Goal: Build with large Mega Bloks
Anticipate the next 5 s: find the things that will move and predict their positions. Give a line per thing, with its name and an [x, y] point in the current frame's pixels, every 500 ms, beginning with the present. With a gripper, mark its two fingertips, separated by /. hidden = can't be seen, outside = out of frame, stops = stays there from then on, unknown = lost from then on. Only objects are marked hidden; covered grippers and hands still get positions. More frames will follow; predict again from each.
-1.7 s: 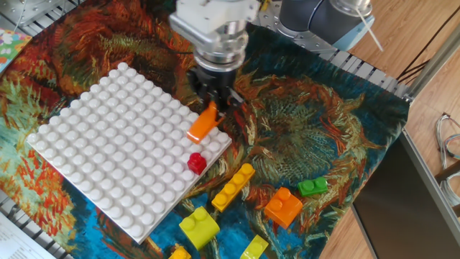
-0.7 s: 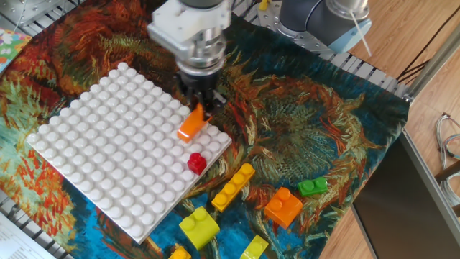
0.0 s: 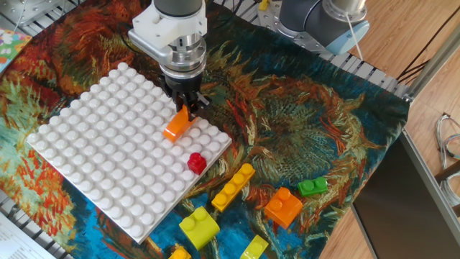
white studded baseplate: [129, 149] [129, 149] [129, 149] [129, 149] [129, 149] [129, 150] [129, 151] [129, 153] [128, 157] stops
gripper: [188, 115]/[187, 115] [187, 114]/[187, 114] [190, 112]/[190, 112] [190, 112]/[190, 112] [191, 113]/[191, 112] [192, 114]/[191, 114] [194, 117]/[188, 113] [203, 121]/[178, 109] [203, 122]/[174, 109] [202, 122]/[173, 110] [199, 119]/[171, 107]

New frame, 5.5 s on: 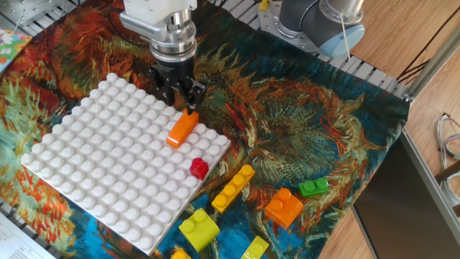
gripper: [183, 110]/[181, 109] [184, 106]/[184, 105] [187, 109]/[187, 108] [188, 113]/[187, 113] [188, 110]/[187, 110] [184, 106]/[183, 106] [190, 112]/[171, 103] [204, 127]/[185, 115] [214, 129]/[186, 115] [234, 152]/[208, 137] [249, 168]/[222, 152]

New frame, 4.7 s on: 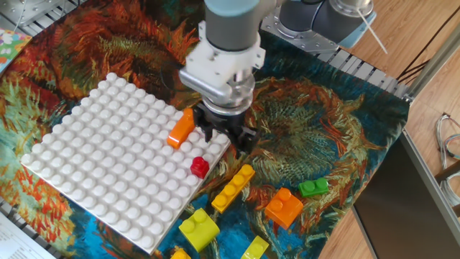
yellow four-stud long block: [233, 189] [233, 189] [233, 189] [233, 189] [233, 189] [235, 189] [239, 186] [242, 183] [241, 174] [236, 160] [223, 142]
gripper: [240, 155]/[213, 140] [255, 178]/[229, 161] [257, 182]/[231, 166] [252, 184]/[227, 169] [253, 183]/[231, 170] [248, 179]/[248, 179] [252, 174]/[252, 173] [256, 170]/[256, 170] [254, 167]/[253, 166] [251, 142]/[251, 142] [236, 129]/[236, 129]

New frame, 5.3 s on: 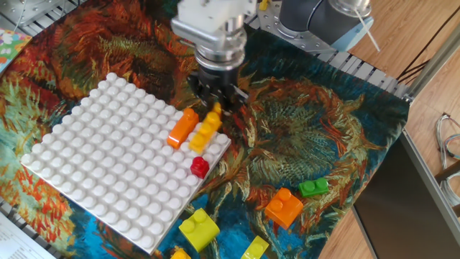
yellow four-stud long block: [207, 128] [190, 119] [176, 112] [162, 109] [154, 108] [152, 116] [153, 119] [155, 120] stops
gripper: [220, 116]/[219, 115] [203, 105]/[203, 105] [185, 100]/[185, 99] [168, 96]/[168, 95] [164, 94]/[163, 94] [163, 104]/[162, 104] [164, 108]/[163, 107] stops

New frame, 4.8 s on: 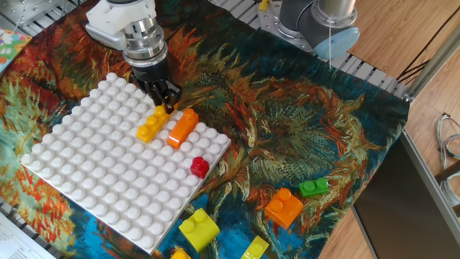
gripper: [166, 109]/[165, 109] [167, 111]/[164, 109] [173, 113]/[155, 105] [173, 114]/[154, 106] [175, 115]/[157, 108] [174, 115]/[157, 109] [172, 111]/[156, 106] [165, 106]/[165, 106] [167, 111]/[166, 110] stops

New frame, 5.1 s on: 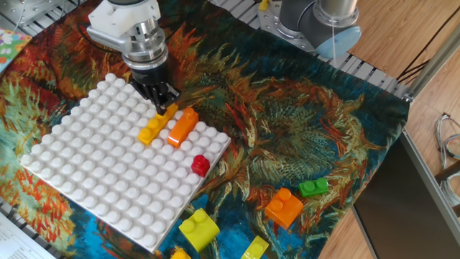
gripper: [163, 112]/[162, 112] [163, 108]/[163, 108] [163, 106]/[162, 106] [161, 109]/[161, 108] [160, 111]/[160, 111] [160, 108]/[160, 108] [158, 95]/[154, 94] [155, 92]/[143, 87] [165, 115]/[152, 108] [178, 128]/[157, 119] [203, 148]/[177, 135]

